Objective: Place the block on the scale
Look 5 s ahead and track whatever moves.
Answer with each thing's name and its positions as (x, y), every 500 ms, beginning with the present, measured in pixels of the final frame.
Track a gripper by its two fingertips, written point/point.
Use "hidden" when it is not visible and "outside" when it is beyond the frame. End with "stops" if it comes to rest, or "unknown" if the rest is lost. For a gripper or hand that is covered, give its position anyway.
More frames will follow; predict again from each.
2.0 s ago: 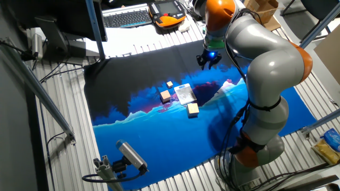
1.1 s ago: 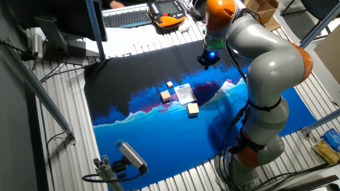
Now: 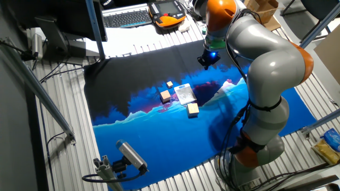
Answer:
gripper: (205, 68)/(205, 68) (205, 68)/(205, 68) (205, 68)/(205, 68) (205, 68)/(205, 68) (204, 68)/(204, 68) (194, 67)/(198, 67) (183, 72)/(192, 73) (172, 77)/(184, 79) (164, 81)/(175, 83) (163, 83)/(174, 83) (162, 85)/(173, 85)

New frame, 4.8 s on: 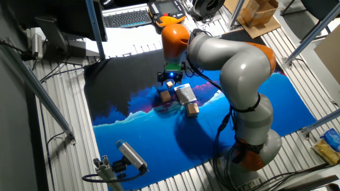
medium wooden block: (165, 96) (165, 96) (165, 96) (165, 96) (165, 96) (165, 96) (165, 96) (165, 96) (165, 96) (167, 94) (171, 91)
gripper: (163, 84)/(174, 84) (162, 85)/(174, 85) (161, 85)/(175, 84) (162, 86)/(173, 85) (158, 88)/(169, 87) (158, 90)/(169, 88) (159, 91)/(169, 90) (158, 94)/(169, 92) (159, 94)/(169, 92) (162, 93)/(169, 91) (166, 89)/(173, 87)

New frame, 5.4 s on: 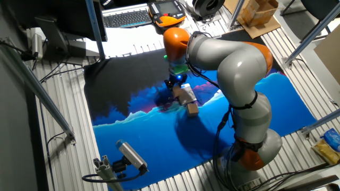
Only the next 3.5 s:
medium wooden block: (177, 91) (180, 92) (184, 93) stops
gripper: (172, 89)/(179, 87) (177, 90)/(184, 87) (180, 91)/(187, 89) (180, 91)/(187, 89) (178, 90)/(188, 88) (175, 87)/(184, 85) (177, 87)/(180, 86) (178, 86)/(178, 86)

